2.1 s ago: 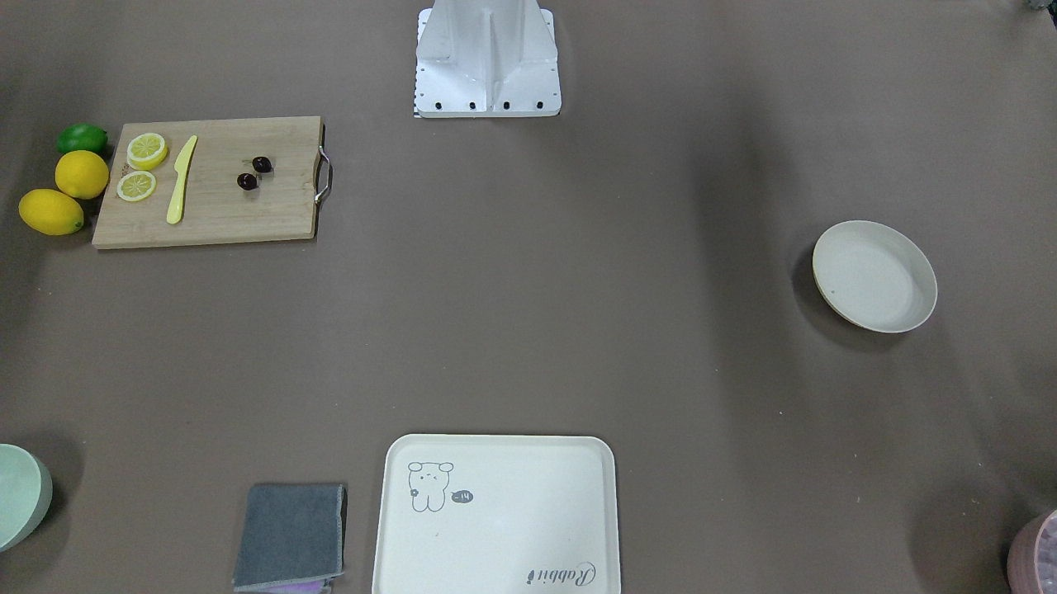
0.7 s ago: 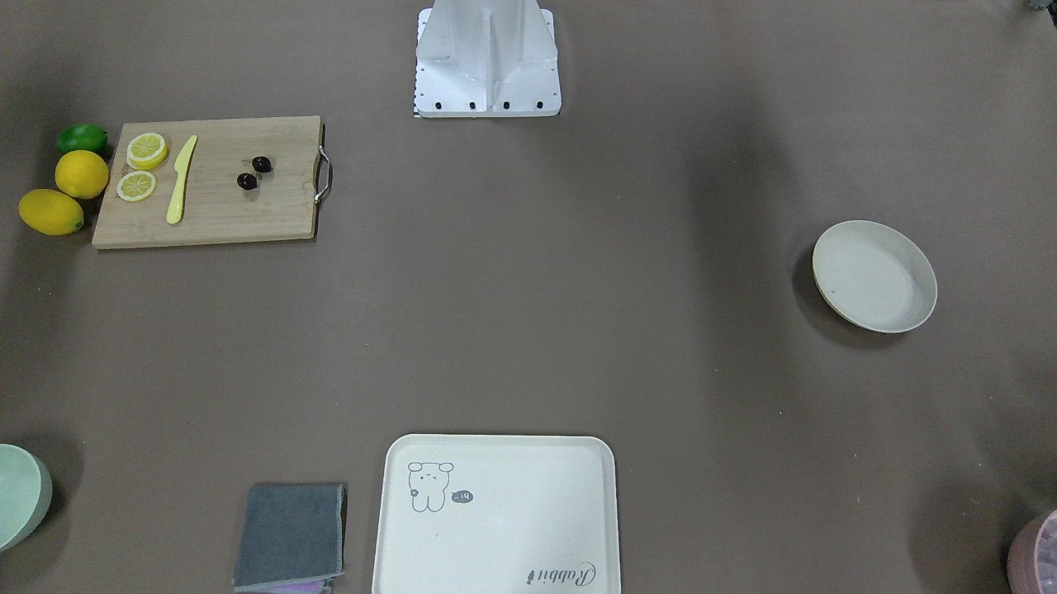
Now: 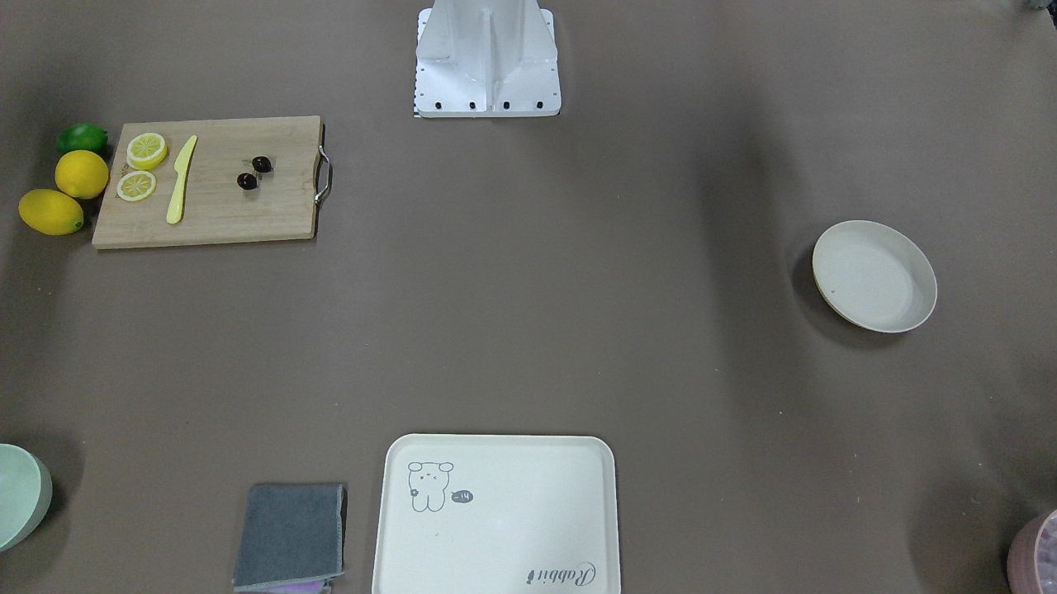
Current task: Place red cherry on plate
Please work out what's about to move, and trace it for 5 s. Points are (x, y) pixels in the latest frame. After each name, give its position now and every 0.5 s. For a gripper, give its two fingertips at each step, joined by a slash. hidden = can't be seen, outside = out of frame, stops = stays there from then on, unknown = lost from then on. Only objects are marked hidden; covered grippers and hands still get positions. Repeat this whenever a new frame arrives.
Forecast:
round cream plate: (874, 276) (874, 276) (874, 276) (874, 276) (872, 276) (865, 276) (858, 276) (798, 278) (666, 285) (551, 290) (532, 290)
robot's left gripper: outside outside outside/(1044, 238) (990, 282)/(947, 272) (937, 285)/(910, 278) (927, 282)/(916, 279) (920, 280)/(918, 279) (875, 279)/(873, 279) (742, 283)/(740, 283) (608, 278)/(606, 278) (561, 269)/(558, 269)
robot's right gripper: outside outside (29, 249)/outside (64, 252)/outside (65, 251)/outside (65, 252)/outside (64, 252)/outside (64, 252)/outside (66, 252)/(0, 262) (102, 250)/(38, 255) (154, 226)/(87, 229)

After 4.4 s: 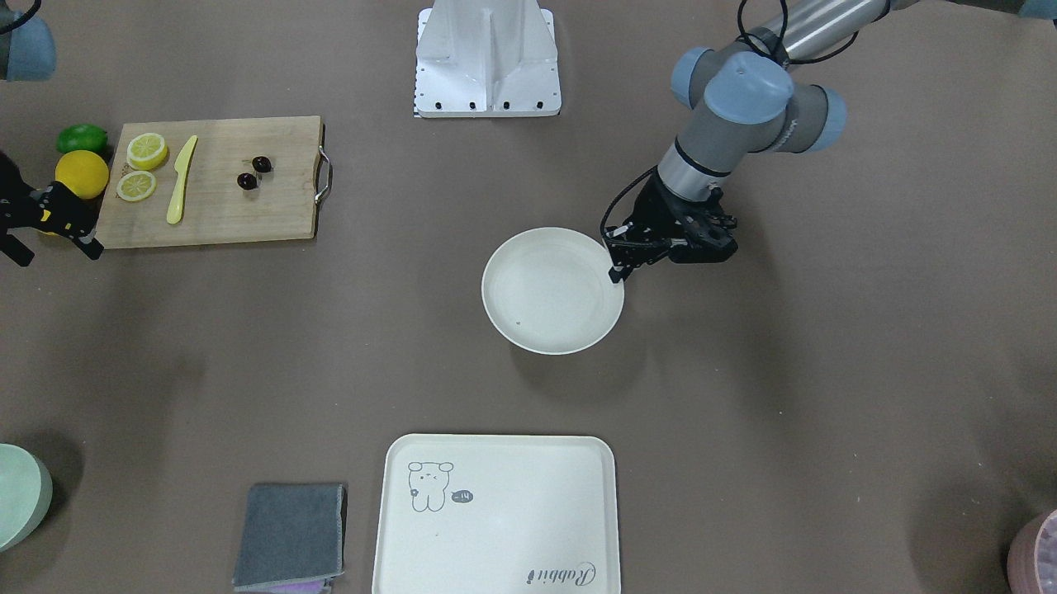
round cream plate: (553, 290) (535, 290) (516, 290) (500, 290) stops
pair of dark red cherries: (254, 173) (254, 173) (254, 173) (254, 173) (254, 173) (254, 173) (254, 173) (254, 173) (305, 182) (365, 193) (424, 203)
robot's left gripper: (619, 280)/(617, 280) (565, 270)/(563, 271) (575, 263)/(556, 264) (745, 244)/(684, 244) (961, 238)/(894, 230) (1000, 240)/(931, 232) (1011, 240)/(942, 231) (1013, 236)/(944, 228) (1015, 234)/(946, 226) (1036, 232)/(966, 224) outside
robot's right gripper: (94, 252)/(31, 258) (148, 228)/(82, 231) (179, 218)/(114, 220) (224, 196)/(164, 194) (269, 171)/(213, 172) (270, 176)/(224, 177) (269, 182)/(230, 183) (259, 184)/(244, 185) (271, 176)/(255, 177) (348, 178)/(332, 179) (427, 208)/(410, 208)

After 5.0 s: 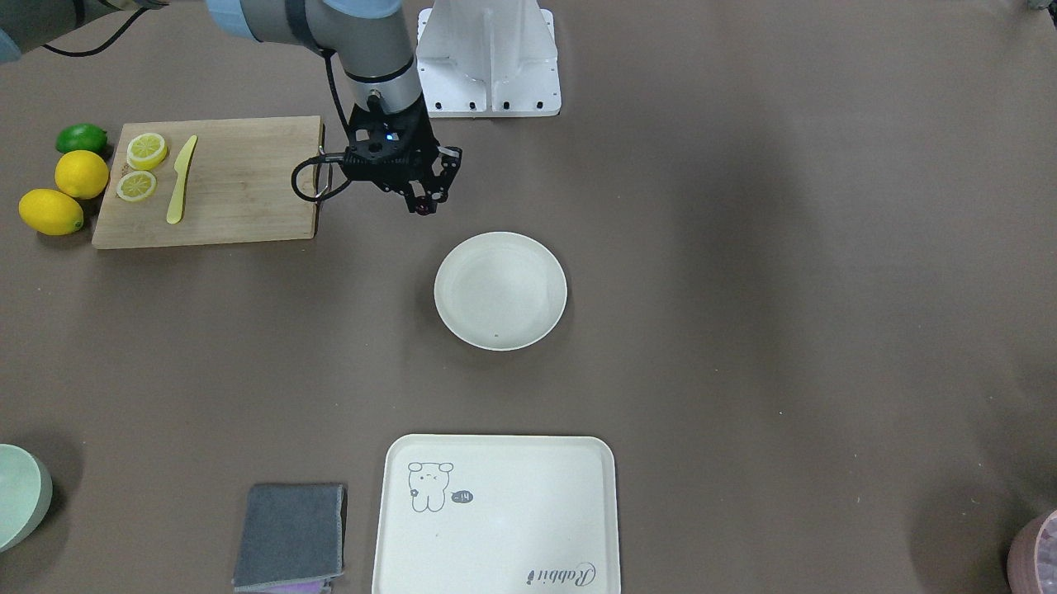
pair of dark red cherries: (424, 203) (471, 248) (504, 281) stops
robot's right gripper: (427, 208)/(410, 208) (494, 256)/(477, 254) (508, 287)/(487, 285) (504, 273)/(442, 271) (276, 279)/(198, 290) outside outside outside outside stops

